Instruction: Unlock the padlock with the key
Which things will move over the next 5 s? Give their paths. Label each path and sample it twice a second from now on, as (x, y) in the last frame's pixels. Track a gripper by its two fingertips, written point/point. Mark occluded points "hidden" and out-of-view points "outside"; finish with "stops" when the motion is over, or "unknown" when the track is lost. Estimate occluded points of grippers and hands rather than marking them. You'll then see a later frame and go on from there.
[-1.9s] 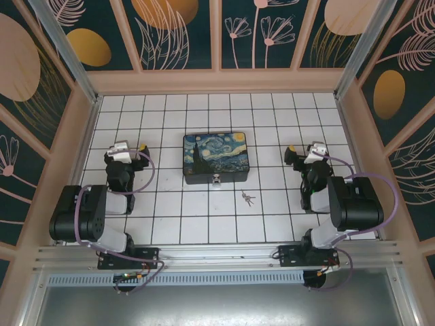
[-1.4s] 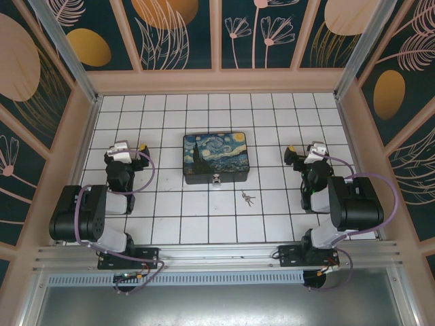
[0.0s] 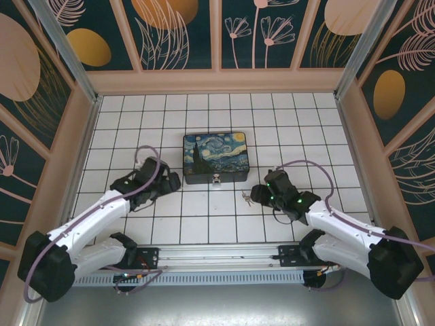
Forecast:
silver keys on a ring: (247, 198) hidden hidden hidden hidden (236, 187) (233, 182) (229, 178) (227, 176) (226, 176) (228, 173)
robot's left gripper: (152, 188)/(174, 181) (183, 195)/(204, 190) (187, 192)/(207, 187) (189, 189)/(209, 184) (189, 188)/(209, 184) (206, 181)/(222, 177) (219, 186)/(226, 181) (222, 179)/(227, 179) (222, 177)/(227, 179) (219, 174)/(227, 177) (225, 173)/(229, 173)
robot's right gripper: (254, 192)/(264, 195) (239, 193)/(245, 192) (240, 195)/(245, 194) (241, 196)/(246, 195) (243, 196)/(244, 195) (241, 189)/(242, 189) (236, 177)/(236, 177) (231, 174)/(231, 174) (229, 171)/(229, 171) (230, 173)/(230, 173) (230, 168)/(230, 168)

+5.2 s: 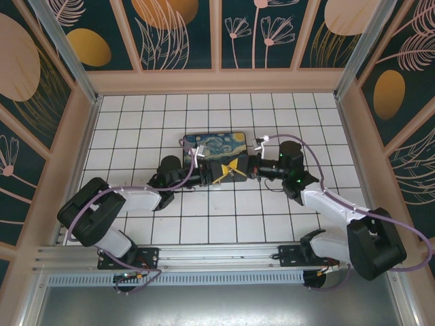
silver keys on a ring: (230, 170) (229, 170) (230, 170) (228, 172) (229, 173) (229, 177) (227, 176) (226, 176) stops
robot's left gripper: (227, 172)/(229, 170) (225, 173)/(225, 170) (225, 172)/(225, 167) (224, 168)/(224, 167) (224, 170)/(224, 169) (224, 175)/(224, 175) stops
robot's right gripper: (230, 165)/(230, 165) (230, 164)/(230, 164) (231, 164)/(231, 164) (231, 168)/(231, 168) (234, 167)/(237, 169) (232, 175)/(236, 171) (229, 178)/(231, 173) (226, 174)/(227, 170) stops

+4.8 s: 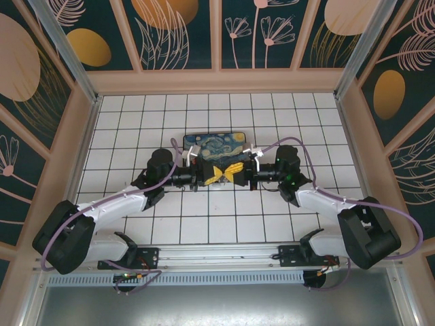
silver keys on a ring: (224, 177) (224, 177) (223, 177) (235, 169) (253, 155) (253, 155) (253, 154) (253, 155) (254, 157) (258, 147) (260, 145)
Starry Night tin box: (215, 158) (215, 158) (215, 158) (215, 158) (215, 158) (215, 158) (215, 158) (215, 158) (215, 158) (223, 158) (223, 162)
robot's left gripper: (221, 174)/(221, 173) (221, 174)/(221, 173) (220, 173)/(220, 173) (202, 166)/(211, 161) (204, 191)/(217, 190) (212, 188)/(224, 187) (212, 184)/(222, 183) (215, 181)/(224, 180) (213, 182)/(219, 182) (220, 166)/(226, 165) (214, 160)/(228, 159)
robot's right gripper: (225, 174)/(226, 173) (225, 175)/(226, 173) (225, 174)/(225, 173) (238, 165)/(238, 165) (257, 151)/(257, 151) (258, 150)/(258, 150) (258, 150)/(258, 150) (258, 150)/(258, 150) (258, 152)/(258, 153) (262, 141)/(262, 141) (265, 141)/(265, 141)

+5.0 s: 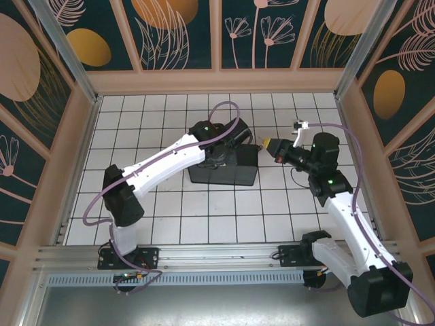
silver keys on a ring: (260, 145) (247, 162) (237, 176) (232, 181) (232, 180) (232, 179) (232, 177) stops
Starry Night tin box: (223, 162) (222, 162) (223, 165) (223, 167) (222, 169) stops
small silver padlock: hidden (222, 157) (223, 160) (224, 162) (225, 163) stops
robot's left gripper: (214, 160)/(228, 159) (190, 124)/(210, 123) (198, 138)/(212, 137) (197, 152)/(207, 149) (203, 144)/(214, 140) (205, 147)/(217, 145) (201, 147)/(213, 141) (201, 147)/(213, 141) (201, 149)/(213, 143) (203, 148)/(215, 142) (204, 151)/(216, 146)
robot's right gripper: (265, 141)/(265, 141) (251, 158)/(252, 158) (234, 180)/(234, 180) (241, 173)/(241, 173) (240, 175)/(241, 175) (236, 176)/(236, 176) (236, 173)/(236, 173) stops

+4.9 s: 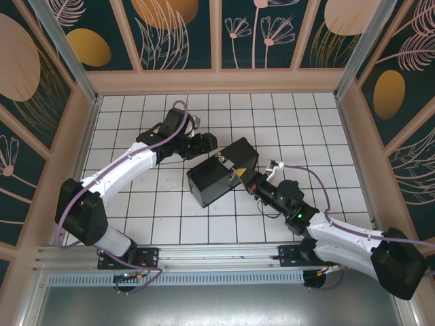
silver keys on a ring: (232, 175) (231, 175) (230, 174) (230, 173) (229, 172) (228, 170) (227, 168) stops
small silver padlock: (228, 164) (226, 162) (226, 162) (225, 161) (224, 160) (223, 158) stops
robot's right gripper: (238, 171)/(238, 171) (237, 171)/(237, 171) (238, 169)/(238, 169) (235, 169)/(235, 169) (233, 169)/(233, 169) (231, 165)/(231, 166) stops

